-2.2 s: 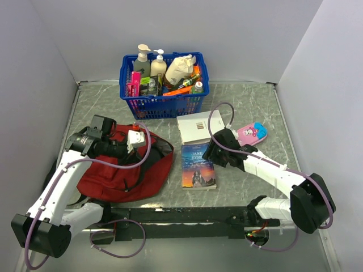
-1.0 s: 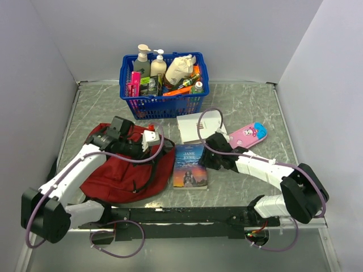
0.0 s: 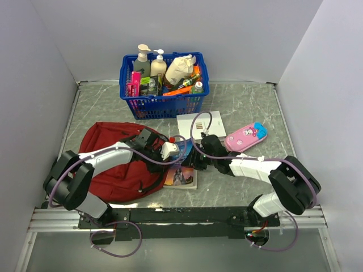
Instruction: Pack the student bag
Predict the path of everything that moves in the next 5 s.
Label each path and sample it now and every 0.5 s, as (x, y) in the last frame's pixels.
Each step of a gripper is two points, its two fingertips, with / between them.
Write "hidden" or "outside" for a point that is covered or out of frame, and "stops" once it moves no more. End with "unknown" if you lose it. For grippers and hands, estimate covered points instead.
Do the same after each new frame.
red backpack: (124, 162) (125, 162) (124, 162) (122, 162) (120, 162) (116, 163) (112, 163) (114, 164) stops
Jane Eyre paperback: (181, 164) (187, 162) (179, 162) (169, 165) (163, 167) (158, 166) (156, 166) (161, 169) (161, 169) (164, 170) (164, 170)
robot's left gripper: (163, 172)/(163, 172) (155, 159)/(155, 159) (146, 158)/(146, 158) (143, 161)/(143, 161) (144, 163)/(144, 163) (145, 165)/(145, 165) (146, 166)/(146, 166) (147, 165)/(147, 165) (149, 163)/(149, 163) stops
robot's right gripper: (182, 164)/(186, 166) (188, 160)/(189, 160) (182, 158)/(183, 158) (167, 158)/(168, 159) (166, 164)/(167, 164) (162, 166)/(162, 167) (159, 162)/(165, 164) (169, 165)/(183, 166) (175, 181)/(189, 172) (179, 176)/(194, 168) (180, 177)/(193, 177)

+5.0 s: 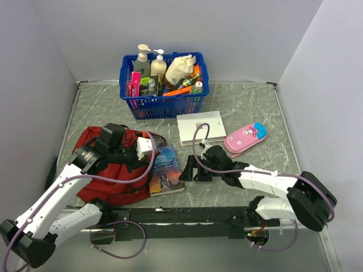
Jane Eyre paperback: (164, 170) (163, 169) (156, 167) (161, 169) (155, 168) stops
robot's right gripper: (179, 178)/(193, 178) (166, 177)/(178, 179) (157, 178)/(169, 177) (163, 172)/(174, 173) (159, 171)/(168, 175) (160, 171)/(167, 173) (160, 172)/(167, 175) (164, 170)/(171, 171) (166, 171)/(177, 172) (160, 167)/(170, 170) (162, 167)/(169, 170)

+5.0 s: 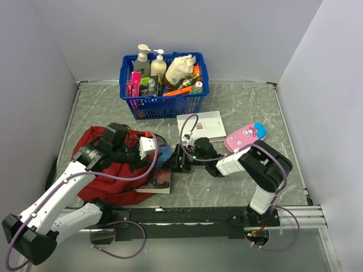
red backpack: (116, 165) (116, 165) (117, 165) (119, 166) (119, 167) (122, 166) (123, 166) (125, 167) stops
Jane Eyre paperback: (154, 168) (152, 167) (151, 167) (153, 169) (153, 169) (147, 163) (145, 155) (144, 152) hidden hidden hidden
robot's left gripper: (153, 164)/(153, 164) (153, 164)/(153, 164) (152, 164)/(152, 164) (145, 161)/(145, 161) (144, 159)/(144, 159) (145, 158)/(145, 158) (146, 160)/(146, 160) (148, 159)/(148, 159) stops
robot's right gripper: (162, 167)/(169, 170) (160, 167)/(166, 171) (161, 166)/(163, 168) (163, 166)/(165, 168) (166, 169)/(167, 171) (160, 164)/(161, 165) (158, 152)/(160, 154) (142, 154)/(145, 156) (133, 161)/(141, 164) (150, 159)/(150, 159) (148, 172)/(148, 172)

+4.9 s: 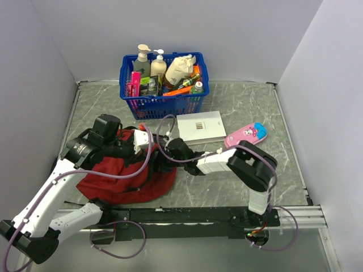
white book: (201, 128) (201, 128) (201, 128) (201, 128) (201, 128) (201, 128) (201, 127) (201, 129) (193, 143) (184, 156) (173, 154)
robot's right gripper: (148, 170)/(148, 170) (136, 167)/(136, 167) (160, 154)/(168, 159) (191, 132)/(200, 142) (195, 134)/(200, 142) (198, 134)/(201, 140) (199, 137)/(200, 138) (201, 133)/(201, 133) (202, 147)/(202, 147) (194, 164)/(194, 164) (181, 163)/(181, 163)

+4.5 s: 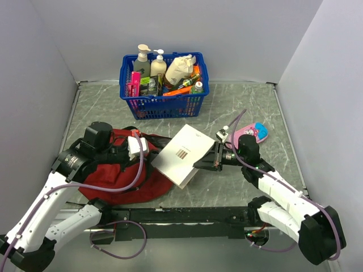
white book: (183, 156) (172, 154) (161, 160) (152, 167) (143, 169) hidden hidden hidden hidden hidden hidden
robot's right gripper: (194, 164)/(194, 164) (181, 163)/(181, 163) (166, 166)/(166, 166) (159, 175)/(159, 175) (150, 175)/(150, 175) (141, 168)/(141, 168) (134, 162)/(138, 165) (155, 162)/(155, 162) (151, 151)/(151, 151) (142, 141)/(142, 141) (158, 142)/(170, 146)

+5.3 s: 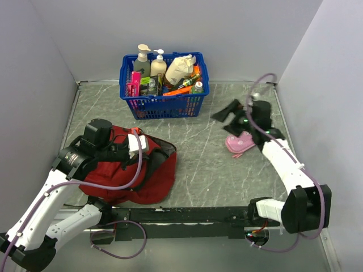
pink pencil case: (247, 138) (247, 138) (247, 138) (245, 134) (243, 127) (222, 130) (212, 132) (211, 131) (207, 128) (200, 124) (193, 121)
robot's right gripper: (212, 117)/(222, 127) (243, 138)/(253, 153) (250, 137)/(260, 151) (245, 129)/(255, 143) (241, 122)/(251, 135) (217, 127)/(228, 135) (209, 131)/(214, 133) (214, 138)/(227, 148) (206, 122)/(214, 133) (192, 119)/(198, 130) (192, 114)/(199, 125)

